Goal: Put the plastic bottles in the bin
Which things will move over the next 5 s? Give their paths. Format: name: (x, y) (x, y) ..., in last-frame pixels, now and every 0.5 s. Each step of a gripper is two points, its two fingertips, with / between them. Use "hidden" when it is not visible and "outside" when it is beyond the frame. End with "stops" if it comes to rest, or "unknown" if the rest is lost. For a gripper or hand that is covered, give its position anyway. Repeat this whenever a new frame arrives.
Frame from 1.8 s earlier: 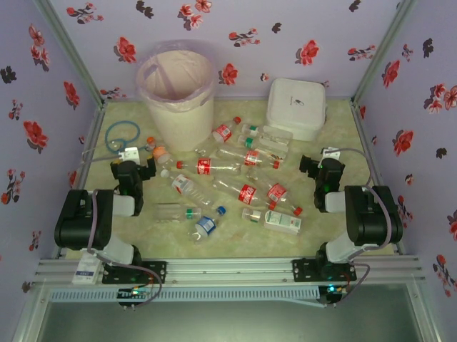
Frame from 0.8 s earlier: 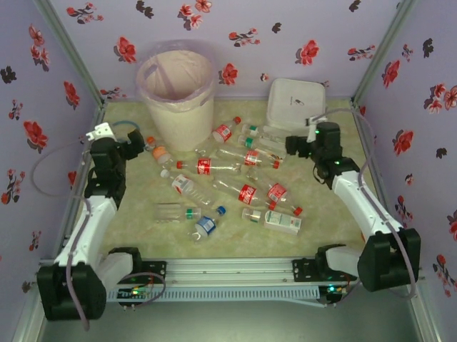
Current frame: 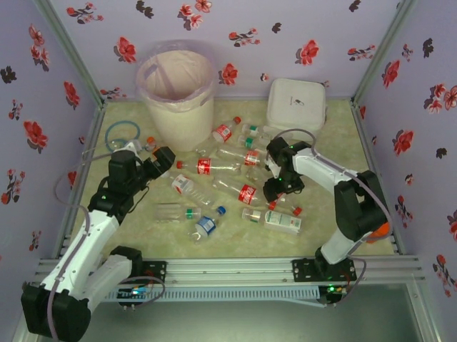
square bottle with white label: (274, 221) (274, 221) (274, 222) (274, 223) (274, 223) (274, 224) (274, 224) (266, 208) (253, 176) (240, 144) (233, 135)
red-label cola bottle: (272, 190) (272, 187) (276, 187) (278, 178) stops
robot's left gripper: (154, 165)/(171, 152) (156, 168)/(171, 154) (169, 161)/(182, 149) (170, 162)/(183, 150) (170, 162)/(184, 151) (169, 163)/(184, 152) (168, 165)/(183, 154) (167, 165)/(181, 155) (187, 165)/(201, 161) (230, 157)/(247, 160) (234, 156)/(244, 158)
robot's right gripper: (272, 199)/(290, 192) (277, 193)/(287, 189) (276, 178)/(283, 175) (279, 192)/(302, 182) (278, 188)/(300, 179) (259, 216)/(281, 203) (263, 231)/(287, 219) (265, 223)/(276, 218) (251, 161)/(259, 163) (242, 141)/(247, 146) (238, 137)/(246, 144)

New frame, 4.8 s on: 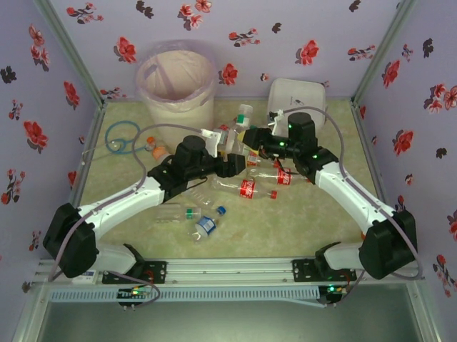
square bottle with white label: (236, 141) (217, 113) (168, 49) (174, 68) hidden hidden hidden hidden hidden hidden hidden
red-label cola bottle: (278, 176) (278, 176) (278, 176) (278, 176) (278, 176) (278, 176) (278, 176) (278, 176) (278, 175) (291, 171) (276, 169)
robot's left gripper: (233, 156)/(247, 159) (221, 133)/(232, 135) (162, 61)/(176, 60) (168, 87)/(181, 88) (164, 89)/(183, 91) (162, 85)/(186, 88) (154, 88)/(183, 95) (170, 140)/(195, 145) (170, 140)/(196, 145) (179, 141)/(203, 146) (231, 151)/(250, 165)
robot's right gripper: (240, 138)/(245, 143) (253, 126)/(267, 135) (270, 154)/(292, 161) (280, 161)/(304, 166) (290, 165)/(315, 173) (301, 168)/(314, 184) (298, 162)/(306, 182) (296, 162)/(301, 183) (297, 167)/(300, 178) (316, 160)/(319, 167) (292, 145)/(297, 149)

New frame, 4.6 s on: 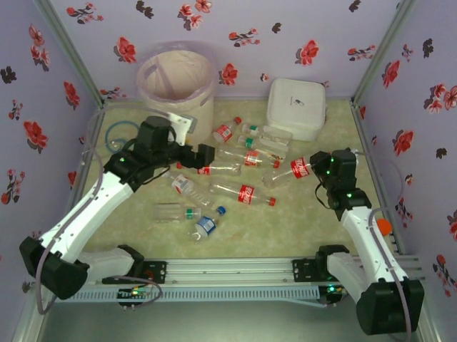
red-label cola bottle: (293, 170) (272, 169) (255, 167) (254, 160) (234, 130) (181, 69) (172, 50) (180, 78) (183, 92) (186, 99) (186, 99)
robot's left gripper: (190, 141)/(213, 149) (237, 153)/(255, 167) (249, 156)/(263, 168) (254, 159)/(263, 166) (236, 127)/(245, 134) (174, 65)/(187, 68) (167, 45)/(179, 45) (174, 87)/(184, 88) (167, 79)/(189, 83) (160, 67)/(185, 72) (171, 94)/(198, 107)
robot's right gripper: (317, 156)/(320, 162) (284, 145)/(288, 148) (270, 143)/(274, 145) (269, 141)/(273, 143) (280, 144)/(299, 149) (285, 153)/(306, 159) (286, 159)/(308, 164) (285, 163)/(308, 167) (284, 166)/(307, 170) (285, 184)/(297, 200) (273, 190)/(280, 209)

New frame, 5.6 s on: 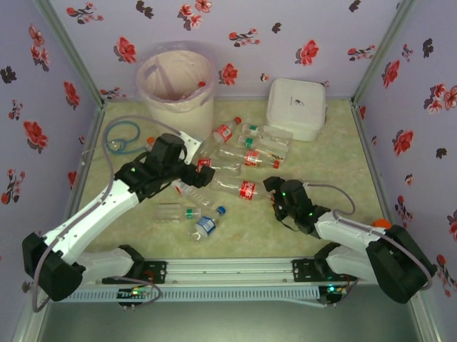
red-label cola bottle: (243, 189) (242, 188) (242, 184) (242, 184) (240, 187) (248, 182) (260, 178) (259, 183) (257, 180) (254, 175) (226, 121)
robot's left gripper: (187, 156)/(211, 169) (187, 154)/(211, 165) (188, 154)/(212, 165) (188, 153)/(212, 164) (188, 154)/(212, 165) (188, 155)/(212, 166) (214, 160)/(235, 174) (247, 167)/(263, 184) (254, 168)/(266, 178) (255, 168)/(263, 174) (242, 132)/(250, 138)
robot's right gripper: (266, 183)/(273, 203) (267, 185)/(272, 198) (270, 184)/(272, 190) (268, 178)/(273, 192) (263, 176)/(267, 187) (266, 171)/(268, 177) (283, 153)/(286, 158) (268, 153)/(273, 154) (263, 147)/(268, 147) (263, 146)/(276, 148) (276, 143)/(295, 147)

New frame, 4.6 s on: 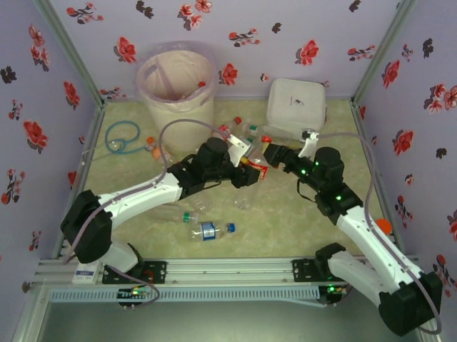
red-label cola bottle: (253, 175) (219, 108) (183, 46) (177, 58) (180, 78) (182, 96) stops
white-capped water bottle: (188, 190) (188, 190) (188, 190) (188, 190) (188, 190) (188, 190) (188, 190) (190, 188) (192, 187) (192, 188) (174, 172)
robot's left gripper: (253, 165)/(261, 171) (235, 109)/(244, 115) (173, 35)/(185, 37) (172, 51)/(182, 52) (172, 79)/(186, 80) (166, 72)/(190, 74) (141, 75)/(169, 78) (164, 176)/(183, 167) (183, 189)/(200, 176) (187, 193)/(199, 182) (176, 181)/(186, 172)
robot's right gripper: (266, 144)/(281, 146) (277, 144)/(295, 148) (280, 152)/(299, 157) (283, 162)/(304, 166) (284, 166)/(306, 171) (281, 168)/(305, 170) (273, 159)/(297, 158) (267, 157)/(290, 157) (267, 160)/(291, 160) (268, 163)/(292, 163) (268, 164)/(292, 164)

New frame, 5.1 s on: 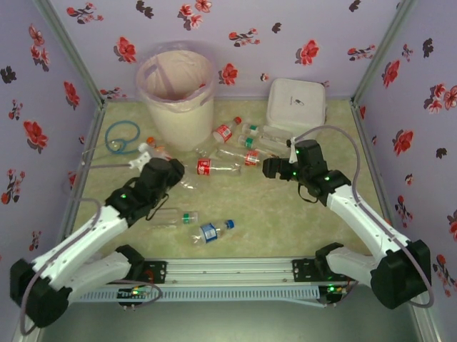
white-capped water bottle: (170, 167) (118, 77) (155, 51) (172, 57) (175, 83) (174, 90) stops
orange-capped bottle: (161, 154) (161, 154) (161, 154) (161, 154) (161, 154) (161, 154) (160, 154) (159, 154) (158, 153) (119, 126) (99, 89)
red-label cola bottle: (247, 157) (247, 157) (247, 157) (248, 160) (249, 167) stops
robot's left gripper: (168, 173)/(178, 165) (118, 87)/(133, 81) (154, 43)/(167, 41) (173, 80)/(184, 81) (168, 84)/(191, 87) (149, 57)/(180, 62) (129, 145)/(155, 140) (145, 164)/(162, 153) (152, 161)/(163, 153) (122, 145)/(134, 137) (95, 100)/(109, 93)
robot's right gripper: (268, 164)/(292, 164) (269, 163)/(293, 163) (275, 168)/(299, 168) (278, 172)/(302, 173) (277, 173)/(302, 174) (273, 176)/(298, 177) (262, 170)/(283, 175) (268, 165)/(289, 170) stops

